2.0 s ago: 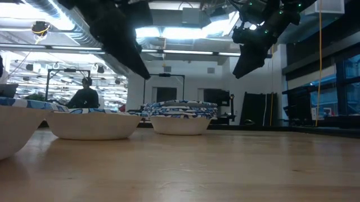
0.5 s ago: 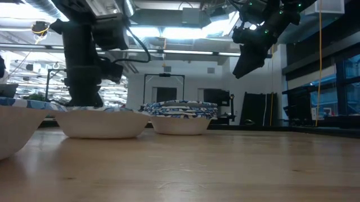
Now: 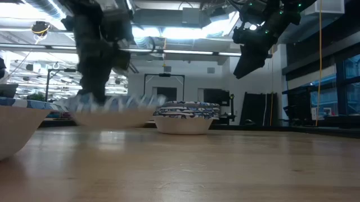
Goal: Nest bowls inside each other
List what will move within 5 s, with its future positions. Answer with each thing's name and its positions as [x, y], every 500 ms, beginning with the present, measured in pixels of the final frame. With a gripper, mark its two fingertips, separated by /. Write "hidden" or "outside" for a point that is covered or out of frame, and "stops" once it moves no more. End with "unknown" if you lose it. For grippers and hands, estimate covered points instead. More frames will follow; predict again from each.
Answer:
blue-patterned paper bowl: [111, 111] [174, 58] [179, 86] [182, 109] [176, 114] stops
blue-patterned paper bowl: [18, 127] [18, 127] [18, 127] [18, 127] [18, 127] [18, 127] [18, 127] [21, 127] [24, 128] [27, 128] [120, 63]
stack of patterned paper bowls: [183, 118] [183, 118] [182, 118] [180, 118] [175, 118] stops
robot's left gripper: [103, 105]/[103, 105] [155, 65]/[155, 65] [165, 102]/[165, 102] [160, 108]/[165, 105] [156, 80]/[160, 77] [119, 66]/[120, 60] [86, 71]/[81, 63] [42, 100]/[27, 90] [16, 121]/outside [26, 116]/[25, 115] [121, 88]/[121, 88]

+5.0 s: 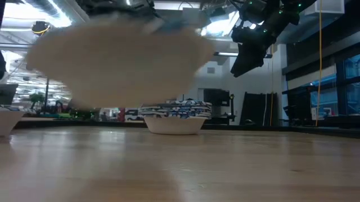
blue-patterned paper bowl: [120, 63] [195, 66] [177, 88] [174, 101] [175, 109] stops
blue-patterned paper bowl: [9, 120] [9, 120] [9, 120] [9, 120] [9, 120] [9, 120] [9, 120] [9, 120] [9, 120] [12, 118] [72, 83]
robot's left gripper: [121, 88]/[121, 88] [170, 69]/[170, 69] [155, 83]/[155, 83] [153, 94]/[154, 93] [148, 97]/[154, 91] [110, 86]/[108, 81] [104, 78]/[100, 71] [52, 102]/[38, 96] [34, 116]/[15, 111] [21, 118]/[14, 117] [65, 104]/[65, 104]

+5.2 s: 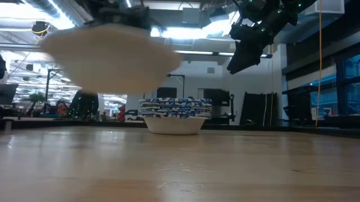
blue-patterned paper bowl: [111, 60] [174, 79] [177, 101] [175, 107] [173, 107] stops
robot's left gripper: [120, 83]/[120, 83] [158, 76]/[158, 76] [161, 98]/[161, 98] [160, 100]/[163, 98] [155, 104]/[161, 98] [155, 100]/[161, 94] [155, 100]/[161, 93] [155, 100]/[163, 88] [149, 54]/[155, 45] [133, 30]/[137, 21] [118, 68]/[121, 60]
robot's right gripper: [228, 70]/[231, 74] [229, 71]/[231, 74] [229, 70]/[231, 74] [230, 71]/[232, 75] [230, 71]/[232, 75] [232, 73]/[234, 76] [232, 72]/[234, 76] [232, 72]/[234, 76] [228, 63]/[230, 67] [232, 39]/[234, 45] [250, 57]/[251, 63]

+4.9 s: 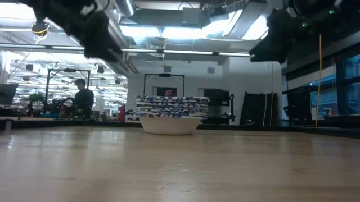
robot's left gripper: [118, 60]/[122, 52] [114, 86]/[117, 78] [102, 101]/[107, 93] [94, 108]/[100, 100] [89, 113]/[96, 105] [86, 113]/[94, 104] [94, 94]/[102, 85] [95, 89]/[103, 81] [97, 85]/[103, 77] [100, 80]/[104, 71] [100, 80]/[104, 71]
robot's right gripper: [248, 54]/[249, 60] [259, 70]/[258, 77] [264, 79]/[264, 86] [272, 93]/[271, 101] stops

